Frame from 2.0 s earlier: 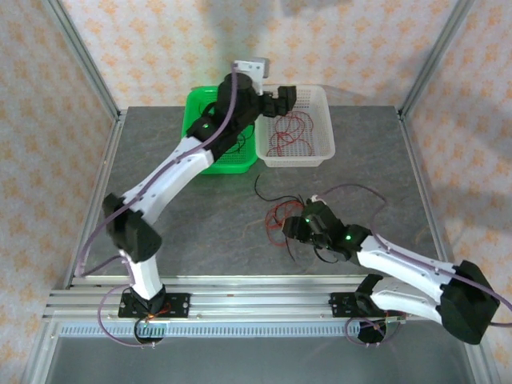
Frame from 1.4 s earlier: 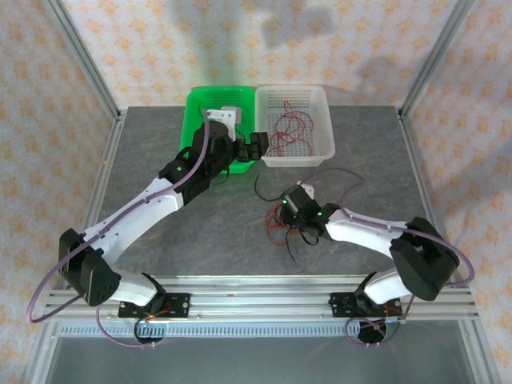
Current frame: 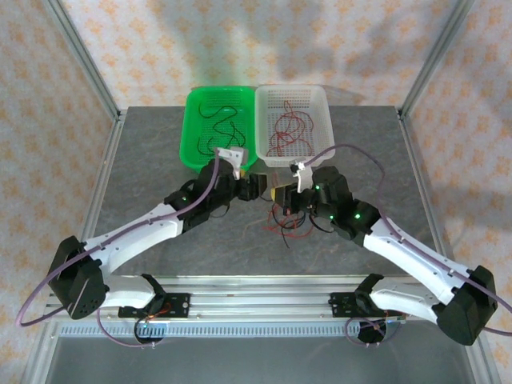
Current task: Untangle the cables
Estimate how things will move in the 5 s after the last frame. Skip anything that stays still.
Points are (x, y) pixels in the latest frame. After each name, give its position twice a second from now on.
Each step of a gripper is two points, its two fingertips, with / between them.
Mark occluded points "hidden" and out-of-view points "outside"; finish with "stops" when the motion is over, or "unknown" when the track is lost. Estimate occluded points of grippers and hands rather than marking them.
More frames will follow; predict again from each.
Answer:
red cable: (280, 206) (282, 208) (283, 207) (286, 199) (288, 186) (290, 170) (292, 150) (294, 130) (292, 128) (289, 136) (289, 134)
left gripper: (265, 176)/(248, 164) (270, 204)/(250, 198) (285, 218)/(269, 204) (283, 218)/(272, 206) (277, 221)/(267, 209) (271, 219)/(258, 208) (263, 211)/(244, 200) (256, 203)/(230, 193) (252, 199)/(223, 192) (251, 201)/(224, 196) (256, 210)/(234, 202)
right gripper: (272, 192)/(274, 189) (270, 196)/(272, 193) (268, 200)/(270, 197) (274, 186)/(276, 182) (283, 161)/(285, 157) (290, 137)/(292, 134) (293, 117)/(296, 114) (296, 96)/(299, 93) (296, 102)/(298, 99) (293, 123)/(297, 118) (295, 129)/(302, 122)

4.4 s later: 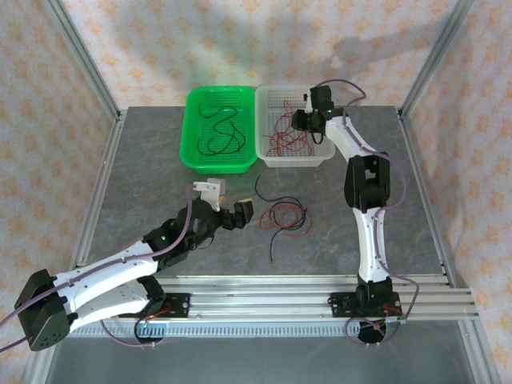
red cable: (286, 219) (286, 219) (286, 219) (286, 219) (286, 219) (288, 219) (288, 219) (289, 220) (287, 224) (283, 229) (280, 229)
black cable: (286, 224) (286, 224) (286, 224) (286, 224) (286, 224) (287, 225) (288, 223) (288, 219) (287, 215) (285, 206) (281, 183)
left gripper: (250, 199)/(222, 194) (255, 209)/(232, 200) (260, 218)/(243, 206) (274, 246)/(266, 232) (281, 251)/(270, 243) (278, 251)/(270, 246) (281, 240)/(278, 238) (291, 227)/(288, 224) (295, 213)/(293, 210) (295, 186)/(292, 184) (285, 146)/(281, 145)
right gripper: (293, 122)/(296, 118) (295, 128)/(301, 122) (297, 134)/(307, 126) (305, 173)/(318, 163) (308, 190)/(321, 180) (310, 197)/(322, 188) (307, 209)/(316, 201) (303, 216)/(308, 210) (297, 213)/(300, 210) (292, 213)/(294, 210) (290, 213)/(293, 210)

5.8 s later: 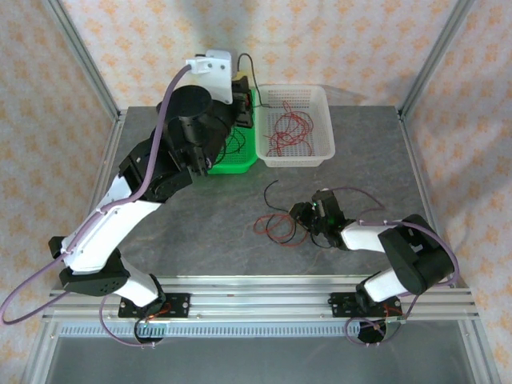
black cable: (252, 85) (214, 80) (214, 98) (222, 117) (226, 128) stops
left gripper: (244, 74)/(240, 74) (202, 43)/(198, 43) (203, 70)/(199, 70) (216, 106)/(213, 105) (224, 132)/(221, 130) (228, 141)/(222, 135) (236, 122)/(222, 112) (227, 102)/(208, 92) (231, 126)/(211, 116) (230, 146)/(210, 136) (237, 170)/(216, 159)
right gripper: (290, 213)/(293, 210) (290, 213)/(293, 210) (290, 213)/(293, 210) (291, 214)/(293, 212) (295, 217)/(297, 214) (300, 220)/(303, 215) (304, 223)/(310, 214) (302, 230)/(305, 218) (298, 227)/(301, 218) (296, 223)/(299, 218) (297, 208)/(299, 205)

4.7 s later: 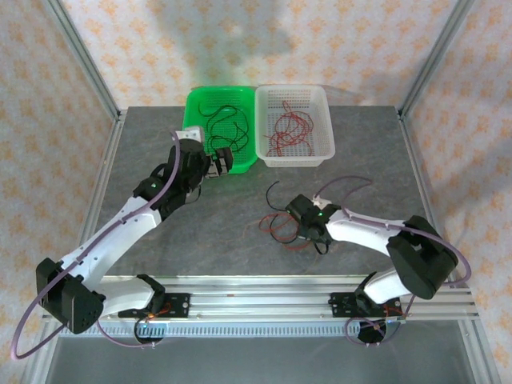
red cable: (285, 229) (280, 216) (278, 212) (278, 202) (278, 191) (278, 181) (291, 129) (294, 117) (292, 123) (287, 138) (286, 142)
left gripper: (230, 154)/(210, 144) (244, 179)/(222, 169) (263, 201)/(240, 193) (265, 206)/(244, 198) (266, 211)/(247, 202) (267, 217)/(251, 207) (260, 213)/(238, 206) (251, 211)/(226, 208) (246, 209)/(222, 209) (244, 209)/(220, 209) (249, 213)/(228, 209)
right gripper: (295, 221)/(298, 218) (297, 203)/(299, 200) (293, 198)/(296, 195) (297, 181)/(300, 178) (301, 163)/(304, 160) (305, 146)/(308, 142) (317, 98)/(320, 96) (316, 86)/(319, 83) (307, 91)/(310, 88) (298, 115)/(301, 112) (298, 124)/(303, 119)

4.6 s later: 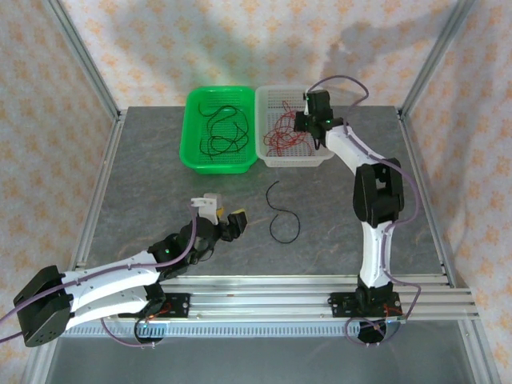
black cable: (283, 214) (283, 214) (283, 214) (283, 214) (283, 214) (283, 214) (283, 214) (284, 213) (285, 206) (284, 191) (284, 174)
left gripper: (243, 210)/(219, 209) (251, 214)/(231, 209) (259, 219)/(242, 209) (272, 222)/(259, 210) (291, 221)/(281, 209) (282, 214)/(274, 206) (278, 211)/(275, 208) (280, 210)/(277, 207) (284, 201)/(281, 198) (288, 183)/(285, 179) (289, 156)/(286, 153)
right gripper: (296, 121)/(299, 118) (298, 125)/(304, 119) (300, 129)/(310, 121) (306, 148)/(318, 138) (315, 185)/(328, 175) (315, 190)/(330, 182) (316, 190)/(331, 182) (316, 190)/(331, 181) (312, 191)/(328, 183) (304, 194)/(322, 188) (298, 198)/(319, 192)

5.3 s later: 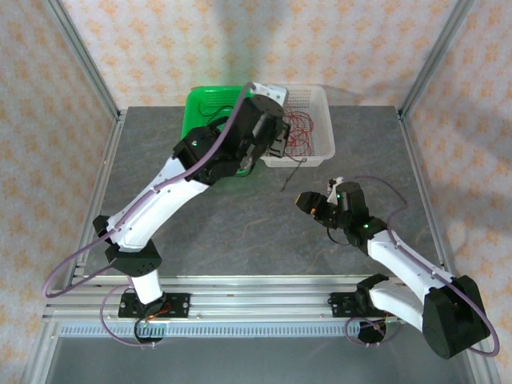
black cable: (289, 162) (265, 134) (218, 104) (217, 122) (220, 131) (224, 140) (227, 146) stops
left gripper: (286, 136)/(283, 134) (262, 99)/(258, 97) (212, 63)/(208, 62) (209, 78)/(205, 77) (213, 102)/(209, 100) (218, 126)/(214, 123) (223, 141)/(214, 134) (207, 149)/(185, 148) (167, 175)/(133, 195) (162, 176)/(125, 194) (166, 173)/(128, 188)
right gripper: (297, 199)/(318, 194) (297, 199)/(318, 194) (298, 202)/(319, 196) (301, 206)/(322, 200) (301, 207)/(322, 201) (301, 208)/(322, 202) (302, 209)/(322, 202) (308, 202)/(330, 196) (323, 186)/(348, 180) (348, 186)/(375, 190) (346, 182)/(372, 181)

